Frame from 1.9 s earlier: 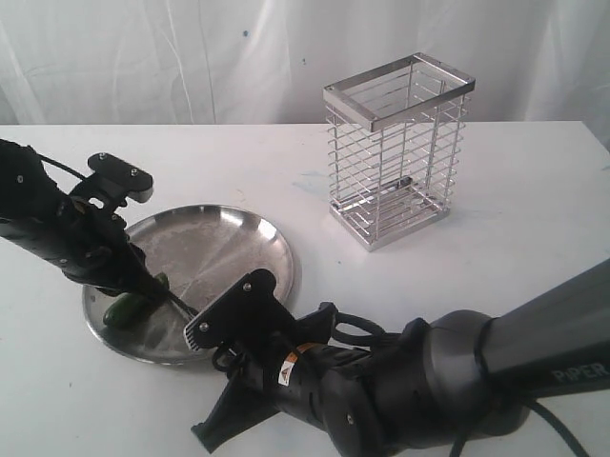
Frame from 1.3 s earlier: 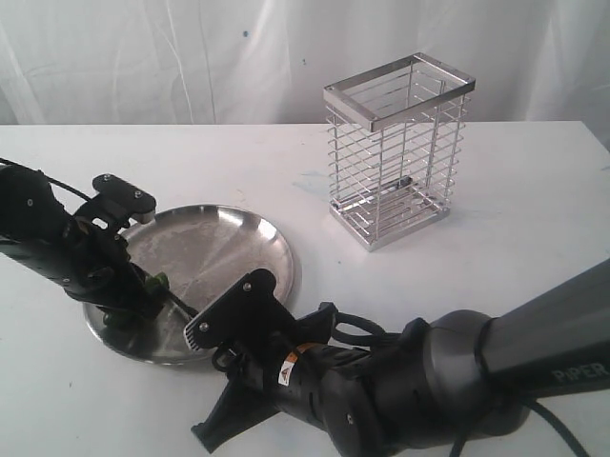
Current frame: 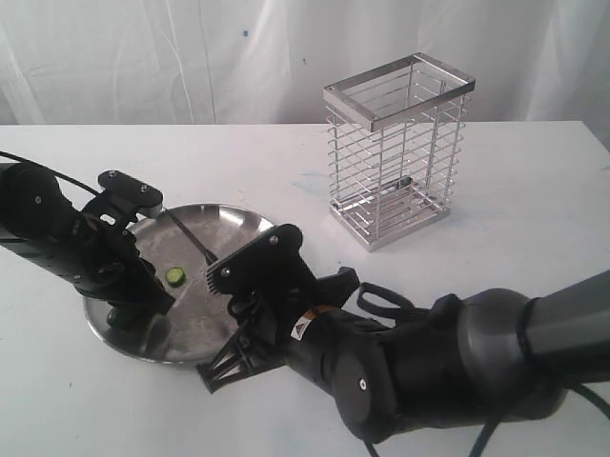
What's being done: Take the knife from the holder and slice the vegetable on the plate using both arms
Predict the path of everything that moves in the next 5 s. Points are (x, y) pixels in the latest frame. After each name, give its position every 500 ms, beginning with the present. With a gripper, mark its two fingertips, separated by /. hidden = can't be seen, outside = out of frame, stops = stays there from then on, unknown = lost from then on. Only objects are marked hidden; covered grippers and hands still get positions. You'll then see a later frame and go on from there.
black-handled knife: (215, 262) (213, 253) (213, 251) (220, 250) (236, 248) (245, 259) (247, 287) (247, 294) stops
small green cucumber: (133, 304) (133, 311) (148, 273) (180, 280) (197, 295) (203, 294) stops
left gripper: (154, 314)/(173, 302) (151, 324)/(169, 311) (162, 280)/(181, 268) (192, 289)/(211, 284) (208, 296)/(226, 288) (205, 280)/(222, 275) (204, 283)/(221, 278) (197, 279)/(210, 269) (196, 275)/(207, 261) (200, 271)/(210, 257) (213, 269)/(222, 256)
right gripper: (235, 292)/(247, 284) (235, 285)/(246, 277) (234, 284)/(246, 275) (240, 281)/(251, 273) (253, 278)/(264, 270) (262, 286)/(274, 278) (268, 310)/(278, 300) (269, 315)/(280, 306) stops

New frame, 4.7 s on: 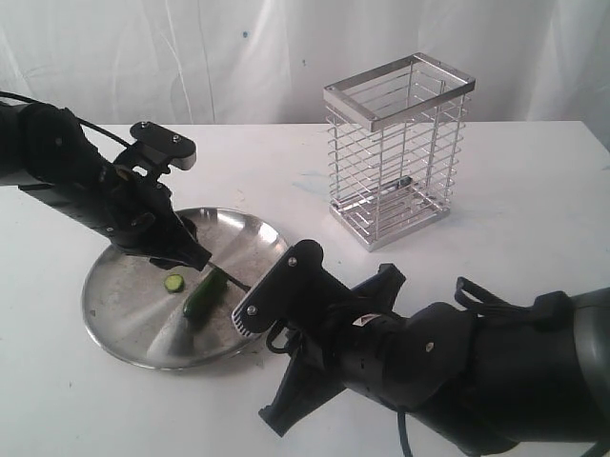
left gripper: (201, 269)/(211, 255) (221, 269)/(230, 256) (229, 268)/(238, 252) (242, 285)/(251, 270) (242, 279)/(252, 264) (246, 281)/(256, 266) (239, 269)/(250, 253) (238, 280)/(249, 266) (235, 284)/(247, 269) (237, 291)/(249, 278) (223, 297)/(237, 284)

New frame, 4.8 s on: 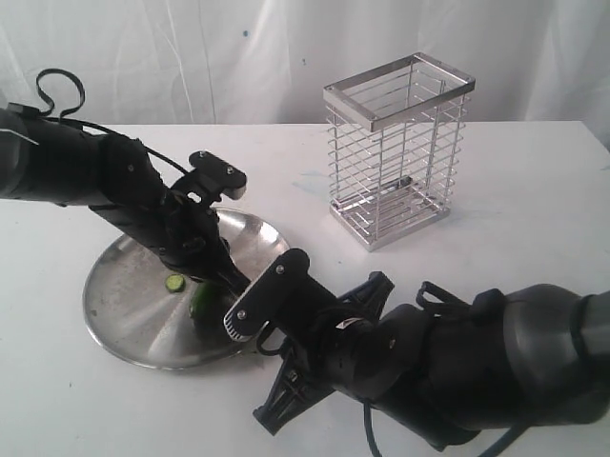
black-handled knife: (244, 294) (244, 294) (245, 289) (245, 290) (246, 290) (240, 297) (233, 294) (228, 280) (224, 266) (227, 266) (230, 267)
small green cucumber: (205, 295) (204, 296) (205, 296) (205, 293) (203, 286) (187, 280) (177, 278) stops
cucumber slice: (174, 283) hidden hidden hidden hidden hidden hidden hidden hidden hidden (168, 263)
round steel plate: (187, 288) (187, 288) (187, 288) (187, 288) (187, 278) (185, 271) stops
left gripper: (237, 296)/(250, 283) (201, 298)/(217, 285) (197, 304)/(214, 290) (195, 317)/(211, 305) (205, 312)/(221, 299) (196, 294)/(211, 281) (185, 282)/(200, 269) (182, 281)/(198, 268) (179, 280)/(195, 266) (154, 260)/(171, 238) (103, 219)/(122, 181)
right gripper: (264, 318)/(274, 308) (264, 318)/(274, 308) (265, 313)/(275, 304) (265, 314)/(275, 305) (266, 314)/(276, 305) (260, 320)/(271, 311) (253, 317)/(263, 308) (247, 305)/(258, 296) (240, 293)/(252, 283) (244, 290)/(253, 276) (255, 290)/(252, 269)

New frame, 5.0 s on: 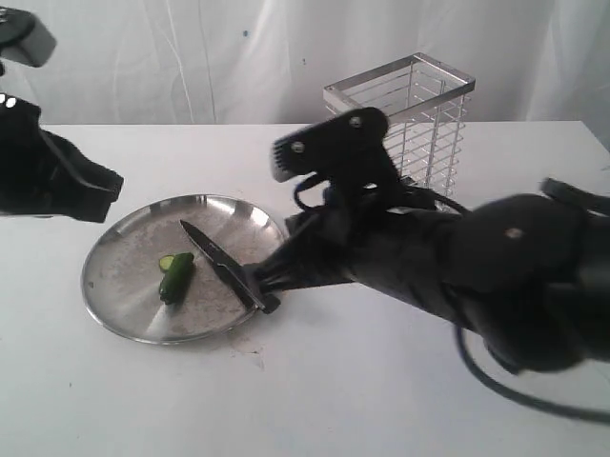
left gripper: (103, 219)/(122, 181) (12, 250)/(18, 218) (8, 332)/(11, 297) (8, 333)/(11, 298) (8, 333)/(11, 298) (8, 333)/(11, 298) (8, 333)/(11, 298) (8, 333)/(11, 298) outside outside outside
right gripper: (255, 290)/(252, 269) (350, 367)/(343, 225) (448, 374)/(394, 195) (496, 405)/(416, 207) outside outside outside outside outside outside outside

